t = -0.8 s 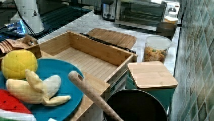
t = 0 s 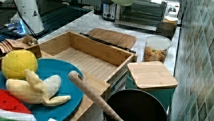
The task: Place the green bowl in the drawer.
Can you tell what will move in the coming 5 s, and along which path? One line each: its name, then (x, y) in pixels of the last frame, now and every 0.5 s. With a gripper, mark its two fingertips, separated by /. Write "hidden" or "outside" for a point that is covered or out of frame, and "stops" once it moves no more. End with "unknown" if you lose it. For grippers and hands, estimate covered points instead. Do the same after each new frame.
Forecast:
green bowl: (123, 0) (113, 8) (102, 16) (94, 24) (94, 35) (88, 45) (79, 55) (73, 59) stops
black robot gripper: outside outside outside (81, 21)/(84, 22) (81, 32)/(85, 33) (77, 43)/(80, 44) (68, 54)/(71, 56) (61, 55)/(71, 61) (58, 52)/(73, 61) stops

